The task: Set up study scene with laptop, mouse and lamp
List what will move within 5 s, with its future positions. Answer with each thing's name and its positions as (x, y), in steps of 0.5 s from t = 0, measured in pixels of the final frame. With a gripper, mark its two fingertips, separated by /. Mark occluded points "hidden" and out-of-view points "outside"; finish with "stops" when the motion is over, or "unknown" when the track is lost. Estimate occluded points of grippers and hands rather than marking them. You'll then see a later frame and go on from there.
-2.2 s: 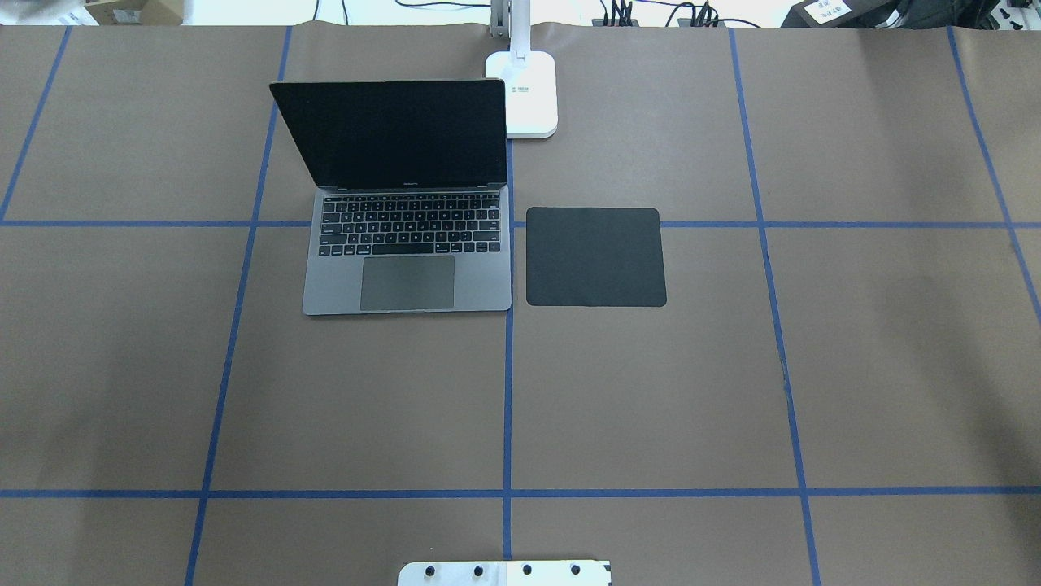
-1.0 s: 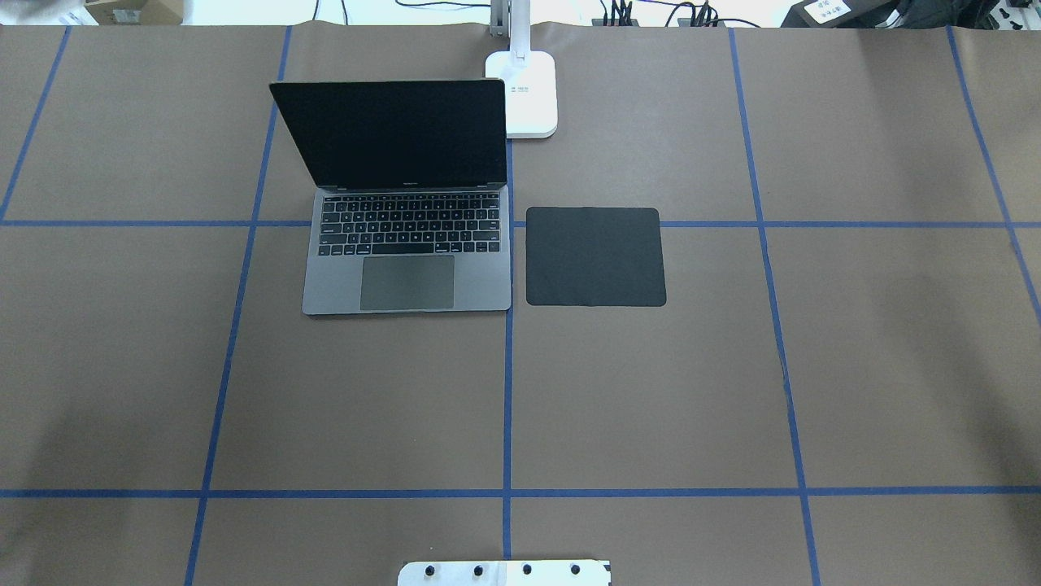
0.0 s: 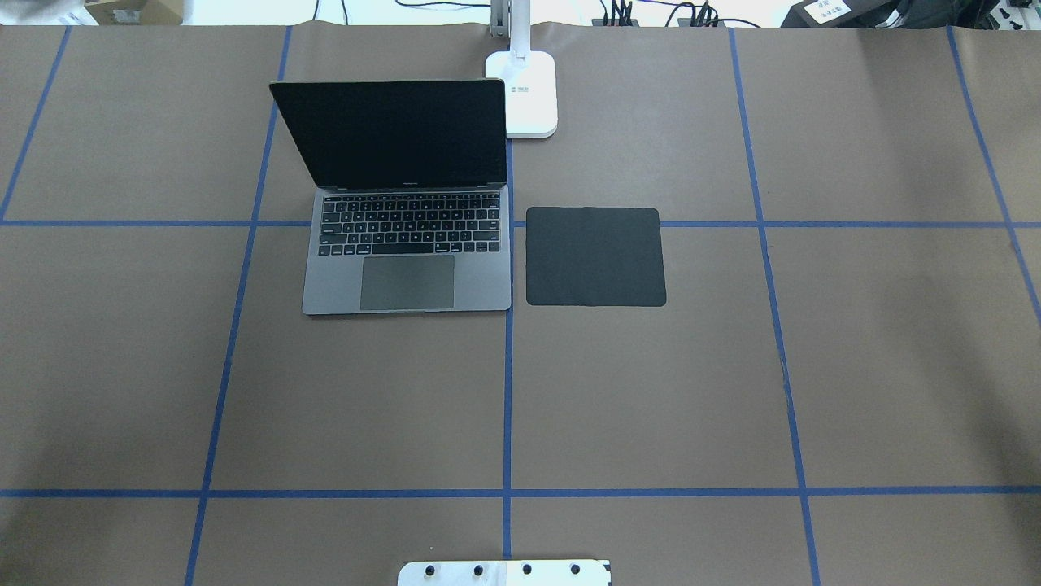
white computer mouse: hidden hidden hidden hidden (0, 558) (58, 532) (176, 475) (316, 407) (456, 338) hidden hidden
robot's left gripper: outside outside outside outside outside (38, 546)/(78, 548) (156, 480)/(197, 479) (302, 407)/(347, 403) (439, 338)/(485, 334) (547, 278)/(589, 276) (559, 253)/(598, 251)

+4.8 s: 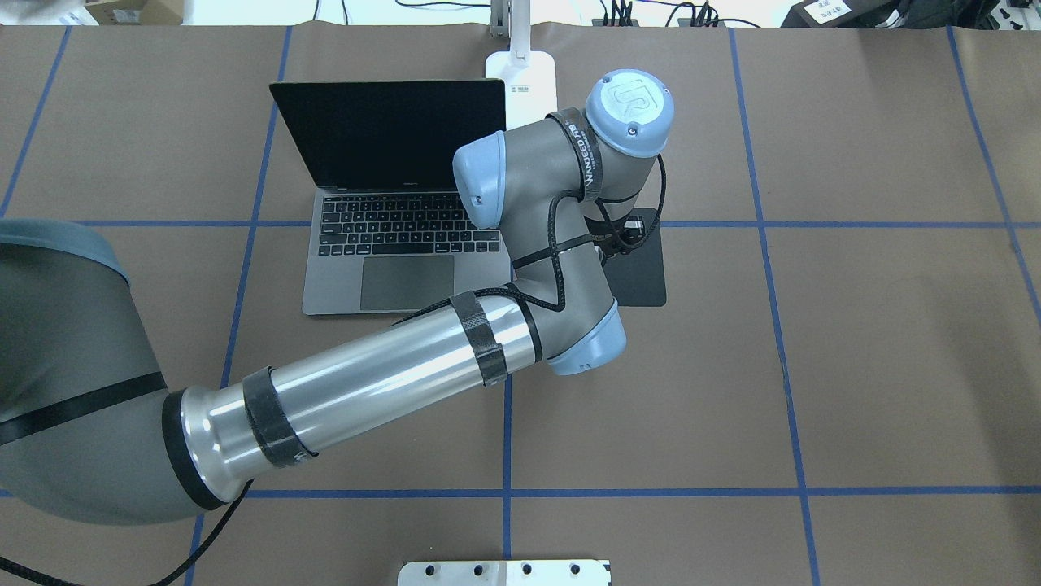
robot's left gripper: (560, 260)/(599, 258) (553, 242)/(591, 241) (552, 237)/(592, 235) (543, 231)/(601, 230) (470, 234)/(533, 239) (231, 207)/(294, 226) outside outside outside outside outside

